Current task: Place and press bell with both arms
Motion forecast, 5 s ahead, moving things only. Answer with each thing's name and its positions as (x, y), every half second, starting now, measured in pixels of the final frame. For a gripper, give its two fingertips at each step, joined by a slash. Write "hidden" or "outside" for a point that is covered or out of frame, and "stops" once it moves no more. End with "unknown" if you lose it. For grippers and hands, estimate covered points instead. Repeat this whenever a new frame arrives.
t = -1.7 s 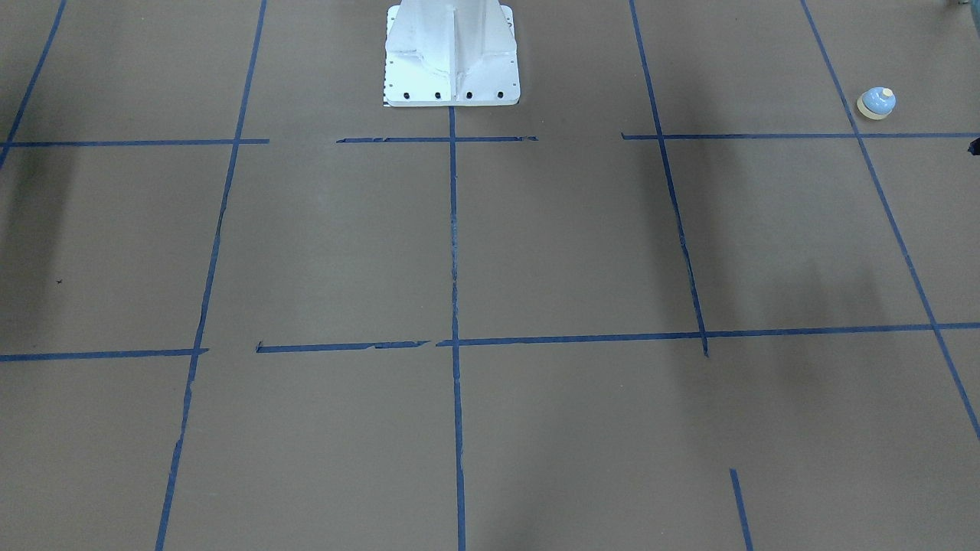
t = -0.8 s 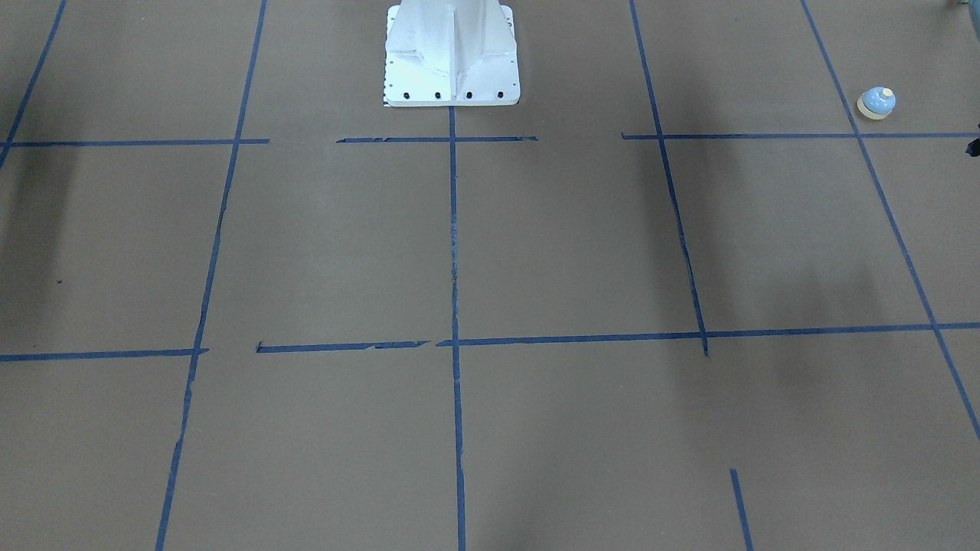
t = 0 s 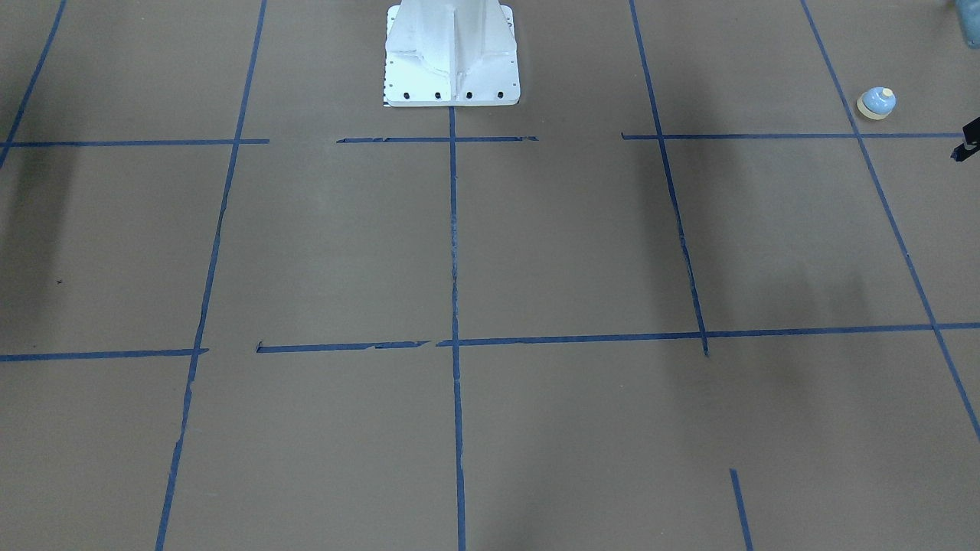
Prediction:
small blue bell: (876, 103) (876, 103) (876, 103) (876, 103) (876, 103) (876, 103) (876, 103) (876, 103) (874, 103) (873, 103) (819, 133)
robot's left gripper: outside/(960, 157) outside/(933, 164) (933, 172)/(883, 162) (903, 132)/(858, 126) (909, 110)/(864, 105) (899, 106)/(854, 99) (900, 108)/(855, 101) (900, 111)/(856, 105) (897, 112)/(855, 105) (889, 111)/(855, 106) (850, 118)/(822, 109)

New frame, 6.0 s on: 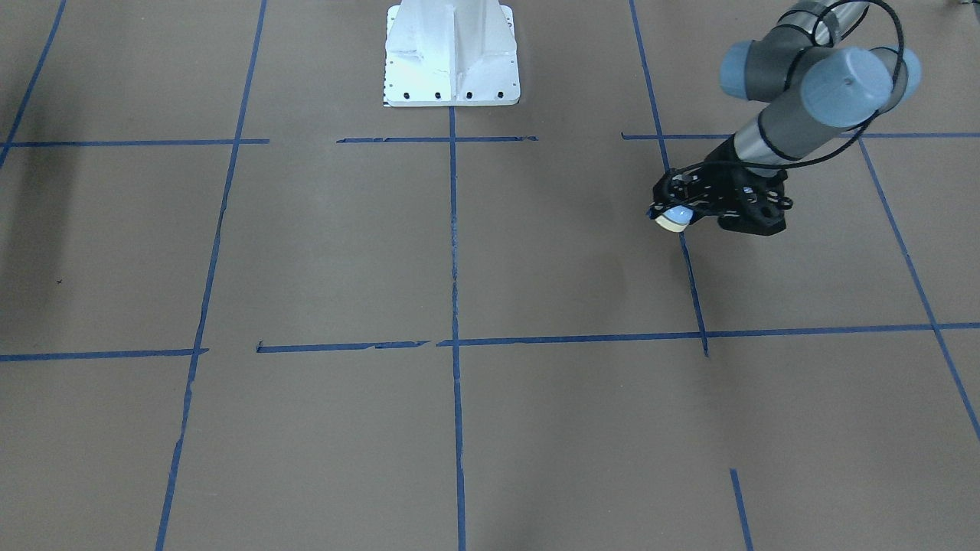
small blue bell: (675, 214) hidden hidden hidden hidden hidden hidden (455, 275) stops
robot's left gripper: (686, 220)/(653, 215) (568, 233)/(531, 234) (492, 262)/(454, 267) (476, 264)/(440, 268) (479, 268)/(443, 272) (474, 274)/(438, 278) (475, 275)/(434, 279) (467, 272)/(412, 276) (510, 274)/(454, 277) (671, 242)/(612, 235) (808, 217)/(747, 206)
robot's right gripper: outside outside outside outside outside outside outside outside outside (0, 171)/outside (239, 192)/(176, 197)

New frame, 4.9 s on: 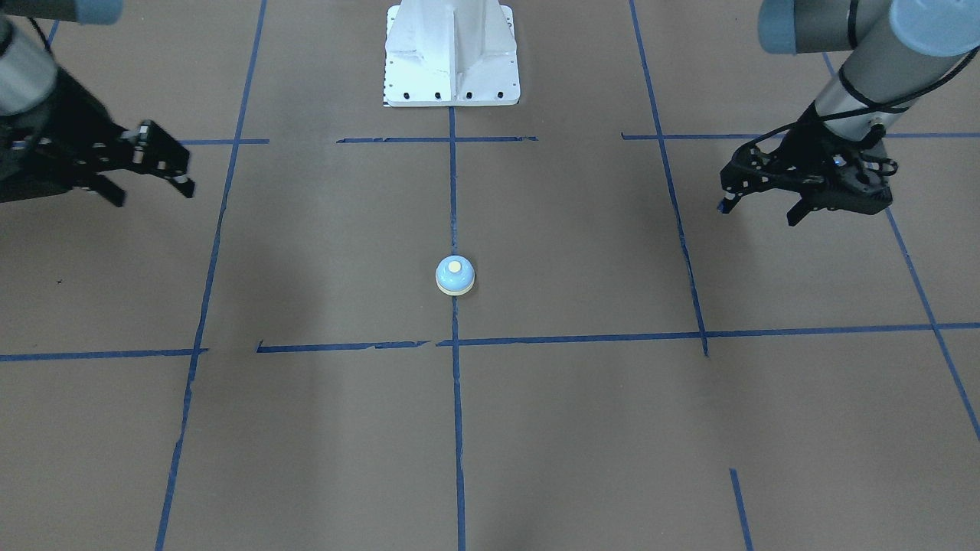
robot's left gripper: (785, 222)/(724, 210) (856, 196)/(794, 188) (868, 174)/(808, 168) (871, 159)/(810, 152) (871, 156)/(809, 149) (871, 154)/(809, 147) (874, 153)/(813, 146) (898, 147)/(836, 139) (955, 139)/(892, 127) outside/(968, 129) outside/(976, 116)
robot's right gripper: (184, 188)/(117, 196) (361, 213)/(334, 212) (426, 240)/(426, 240) (457, 265)/(457, 265) (454, 266)/(454, 266) (455, 264)/(455, 264) (381, 248)/(381, 248) (201, 246)/(201, 246) outside outside outside

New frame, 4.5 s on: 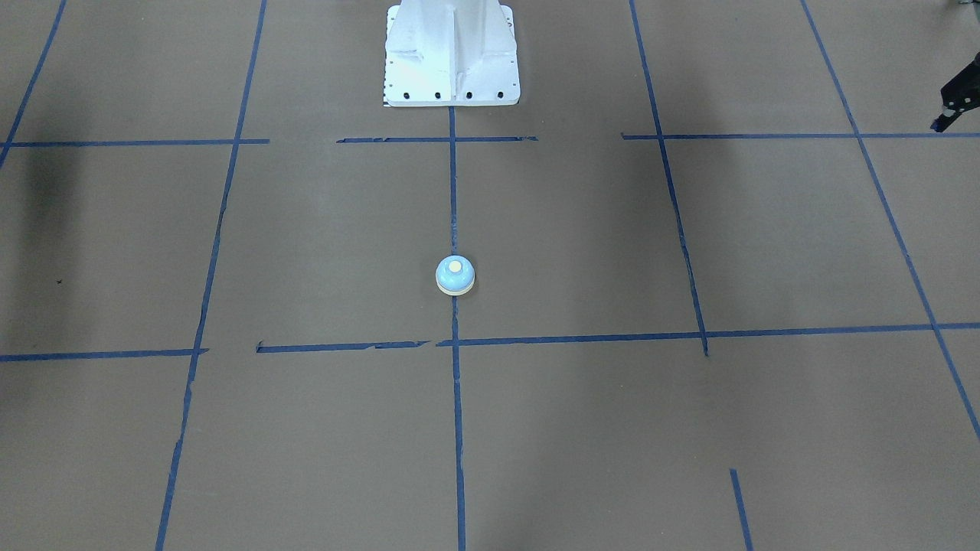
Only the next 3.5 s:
robot's left gripper: outside/(965, 129) outside/(977, 117) outside/(966, 105) outside/(969, 110) outside/(972, 112) outside/(973, 115) stops

